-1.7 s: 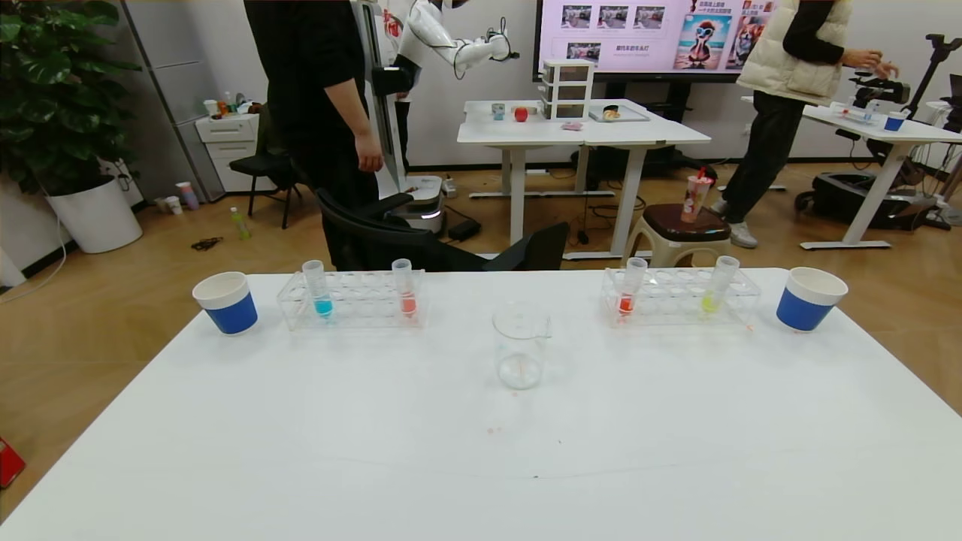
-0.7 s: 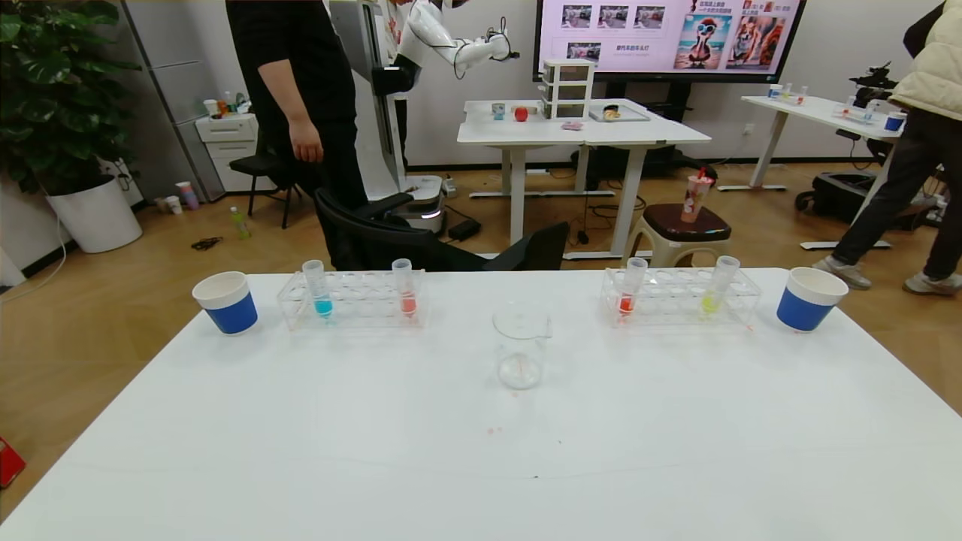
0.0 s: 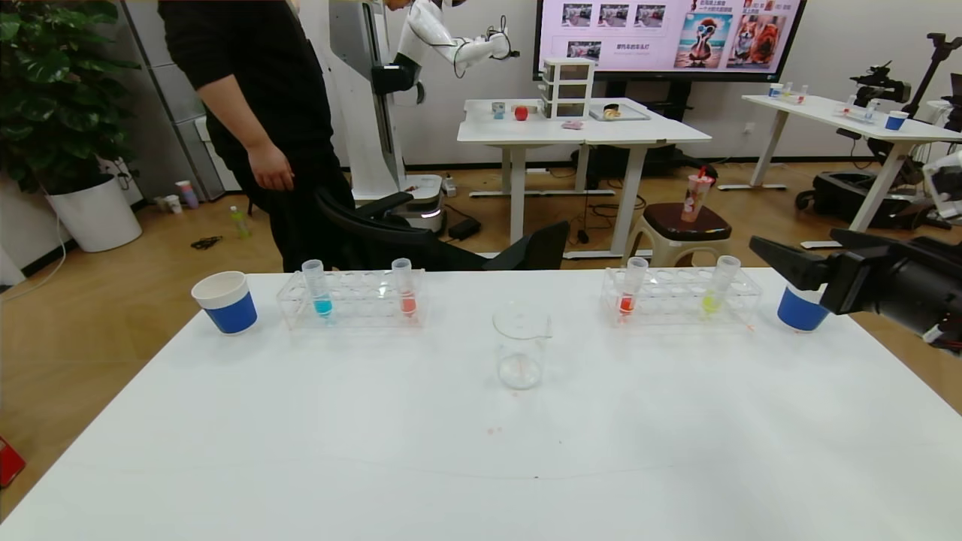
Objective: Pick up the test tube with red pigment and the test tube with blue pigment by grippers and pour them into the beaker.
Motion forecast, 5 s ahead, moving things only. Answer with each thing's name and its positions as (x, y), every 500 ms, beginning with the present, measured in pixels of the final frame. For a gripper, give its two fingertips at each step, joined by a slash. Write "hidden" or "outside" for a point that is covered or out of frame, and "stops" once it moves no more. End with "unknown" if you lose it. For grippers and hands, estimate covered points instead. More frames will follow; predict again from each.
test tube with red pigment: (631, 289) (631, 289) (631, 289) (631, 289) (631, 289) (631, 288) (633, 282) (639, 264) (641, 247) (617, 236) (569, 235)
robot's right gripper: (759, 231)/(833, 228) (699, 267)/(763, 263) (656, 281)/(712, 279) (631, 272)/(684, 267) (621, 265)/(671, 261) (614, 265)/(661, 259) (628, 258)/(642, 257) (631, 249)/(643, 248) (639, 218)/(653, 217) (611, 203)/(624, 199) (551, 211)/(565, 203)

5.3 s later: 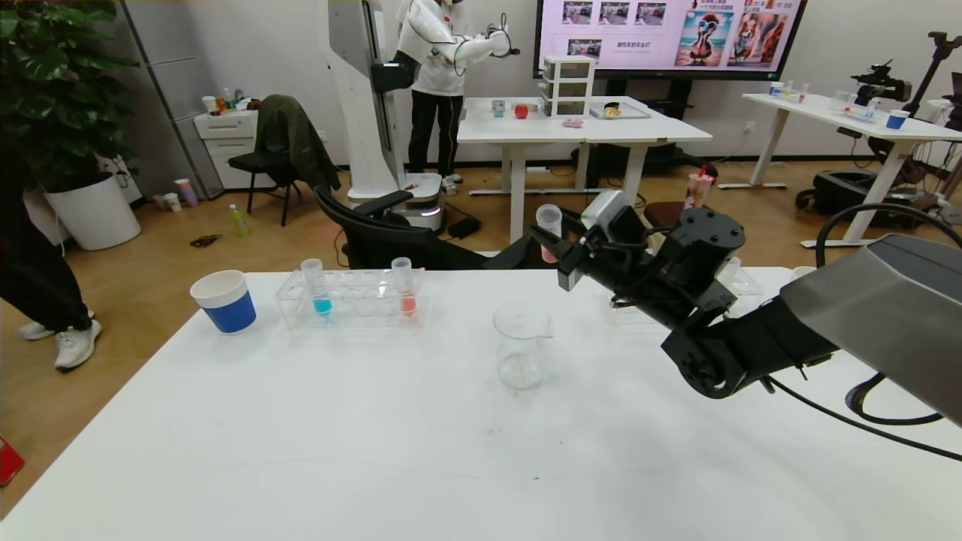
test tube with red pigment: (549, 234) (545, 246) (541, 257) (542, 257) (541, 255) (540, 255) (535, 263) (535, 259) (536, 248) (544, 243) (575, 217)
robot's right gripper: (533, 215)/(547, 202) (526, 241)/(535, 224) (526, 254)/(532, 237) (527, 257)/(532, 241) (521, 257)/(526, 241) (519, 260)/(523, 245) (517, 270)/(520, 256) (516, 266)/(518, 253) (516, 257)/(518, 245) (523, 244)/(529, 228) (561, 196)/(576, 184)

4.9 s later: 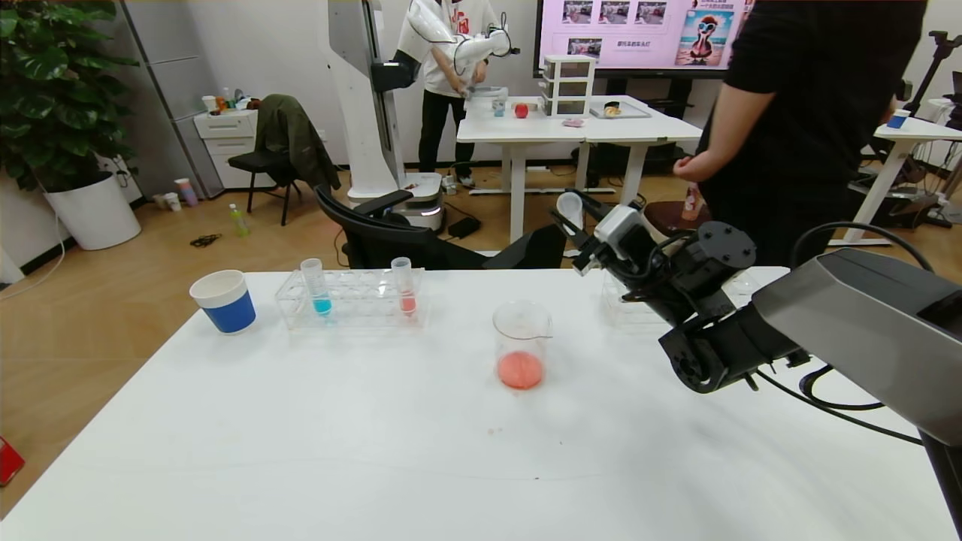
test tube with red pigment: (570, 215) (609, 228) (725, 213) (839, 200) (847, 218) (842, 250) (821, 275) (822, 295) stops
robot's right gripper: (554, 200)/(568, 186) (599, 198)/(615, 195) (719, 167)/(737, 167) (832, 165)/(852, 167) (844, 185)/(864, 185) (835, 220)/(854, 222) (813, 244)/(831, 246) (786, 240)/(852, 246) (747, 189)/(814, 189) (754, 138)/(831, 135) outside

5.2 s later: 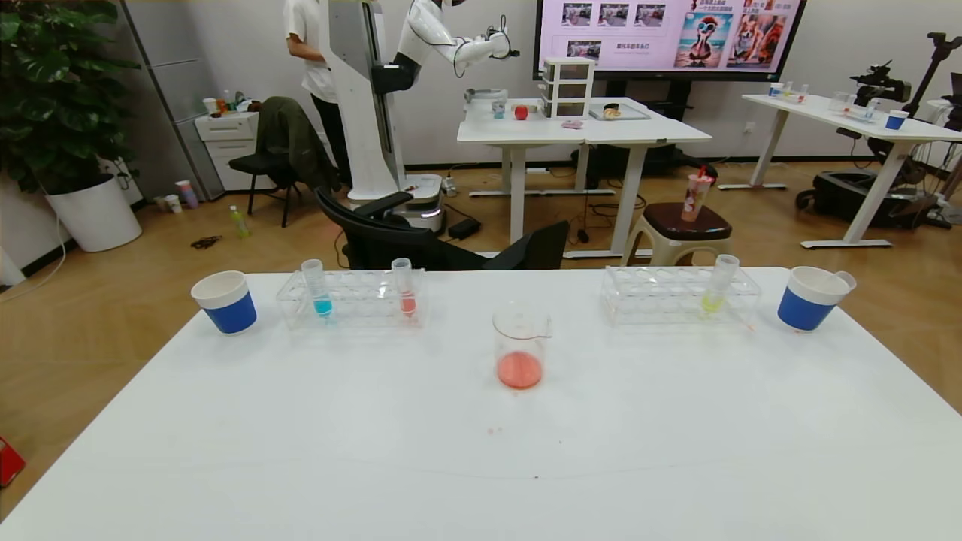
robot's left gripper: outside outside outside outside outside outside outside (12, 299)/(128, 311) (176, 262)/(255, 260) (259, 287)/(319, 286) (273, 294)/(330, 292)

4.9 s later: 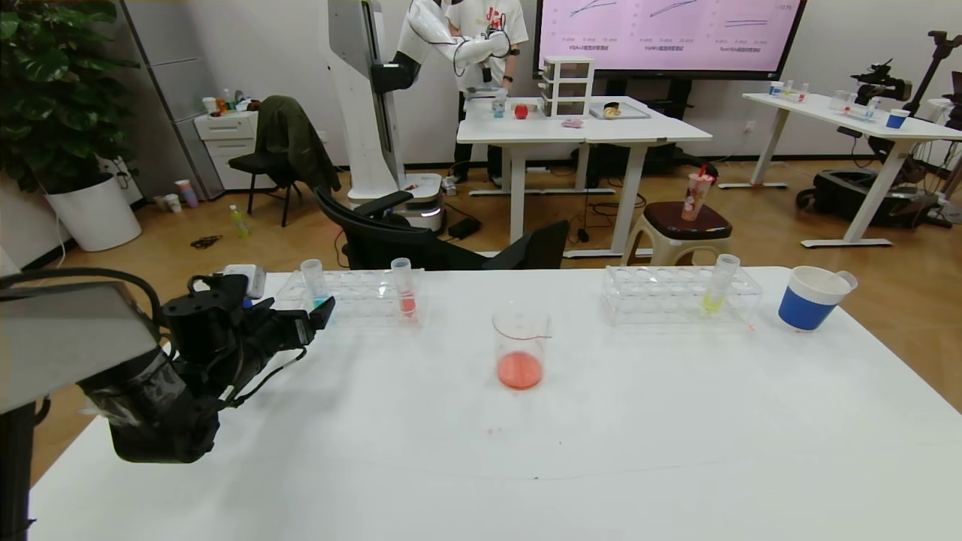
test tube with blue pigment: (319, 290) (319, 290) (319, 290) (317, 290) (317, 272) (317, 254) (332, 228) (395, 209) (441, 202) (481, 225) (502, 242)
robot's left gripper: (273, 303)/(330, 302) (284, 277)/(339, 275) (293, 268)/(347, 267) (310, 267)/(329, 267) (314, 266)/(328, 266) (314, 241)/(330, 241) (328, 205)/(344, 206) (399, 177)/(415, 183) (464, 177)/(478, 189) (505, 204)/(516, 221) (533, 231)/(539, 249)

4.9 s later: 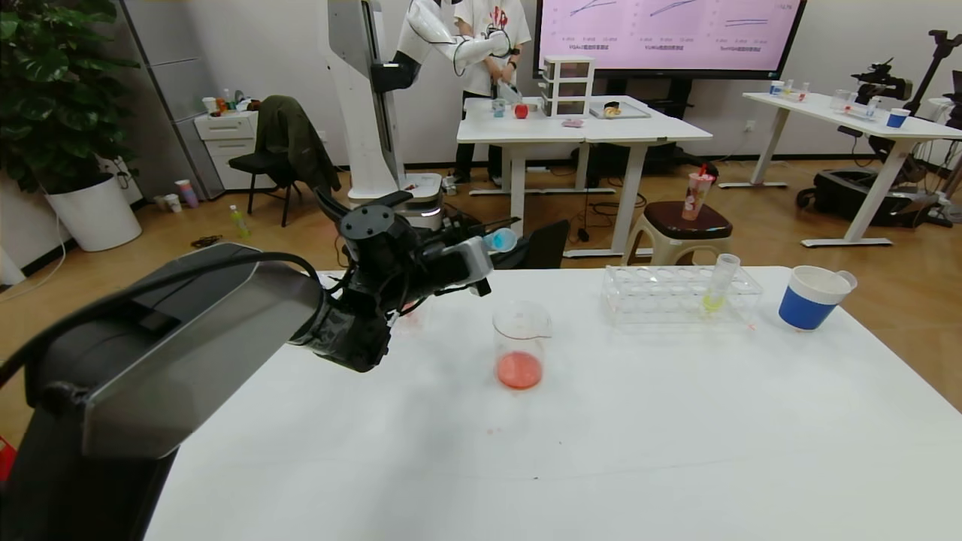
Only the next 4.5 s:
test tube with blue pigment: (501, 240) (513, 249) (514, 251) (513, 254) (512, 254) (510, 252) (504, 235) (492, 203) (465, 204) hidden
robot's left gripper: (530, 226)/(536, 245) (544, 237)/(547, 255) (545, 243)/(547, 260) (544, 250)/(546, 266) (545, 253)/(546, 268) (543, 252)/(543, 264) (545, 255)/(546, 267) (525, 184)/(533, 201) (460, 162)/(478, 169) (430, 208)/(448, 208)

